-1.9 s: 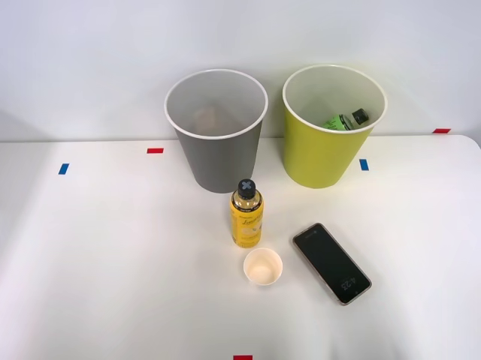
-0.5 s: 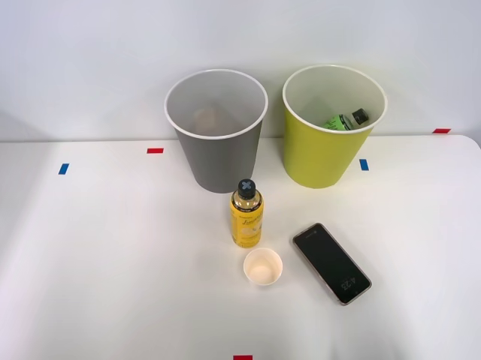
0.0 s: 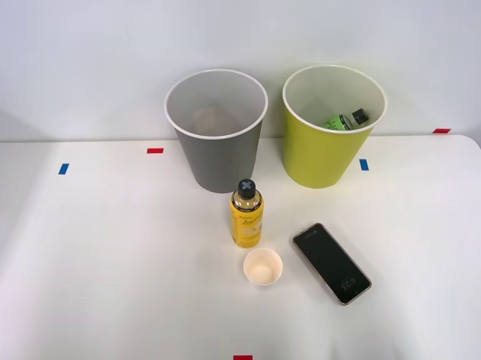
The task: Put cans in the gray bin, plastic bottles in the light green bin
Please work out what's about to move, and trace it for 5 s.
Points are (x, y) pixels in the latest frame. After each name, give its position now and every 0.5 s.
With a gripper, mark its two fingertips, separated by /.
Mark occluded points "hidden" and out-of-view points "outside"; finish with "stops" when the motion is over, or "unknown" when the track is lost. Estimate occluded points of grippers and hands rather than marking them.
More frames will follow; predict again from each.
robot's right gripper: outside outside outside outside/(415, 344) (316, 303)/(365, 276) (274, 250)/(316, 221) (253, 234)/(294, 208) (235, 222)/(276, 197) (227, 212)/(268, 189) (223, 216)/(263, 192) (234, 208)/(250, 198)

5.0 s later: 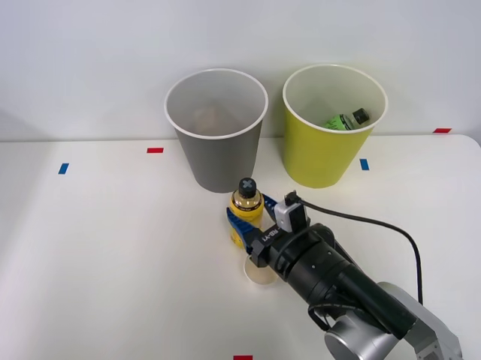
yellow plastic bottle with black cap: (247, 215) (234, 203) (242, 154) (253, 102) (298, 32) (331, 17) (339, 22) (336, 109) hidden (332, 145) (332, 145)
green plastic bottle with black cap: (334, 128) (334, 128) (334, 128) (334, 128) (334, 128) (334, 128) (334, 128) (317, 135) hidden hidden hidden
robot's right gripper: (234, 208)/(250, 198) (225, 192)/(229, 189) (214, 149)/(219, 147) (237, 91)/(242, 89) (292, 5)/(298, 4) outside (334, 4)/(339, 3) (313, 13)/(359, 4) (325, 59)/(384, 43) (367, 138)/(429, 129) (396, 204)/(457, 211)

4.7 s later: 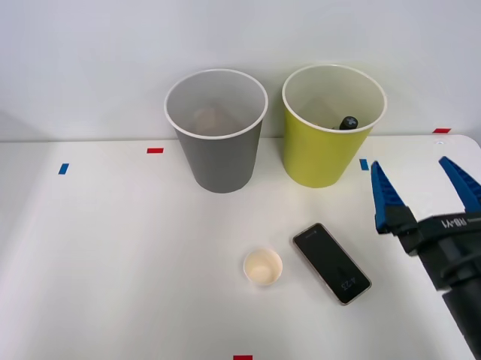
robot's right gripper: (380, 166)/(442, 162) (404, 213)/(464, 224) (392, 267)/(452, 278) (385, 276)/(445, 285) (382, 298)/(439, 304) (367, 345)/(430, 339) (356, 358)/(420, 353) (360, 348)/(424, 350) stops

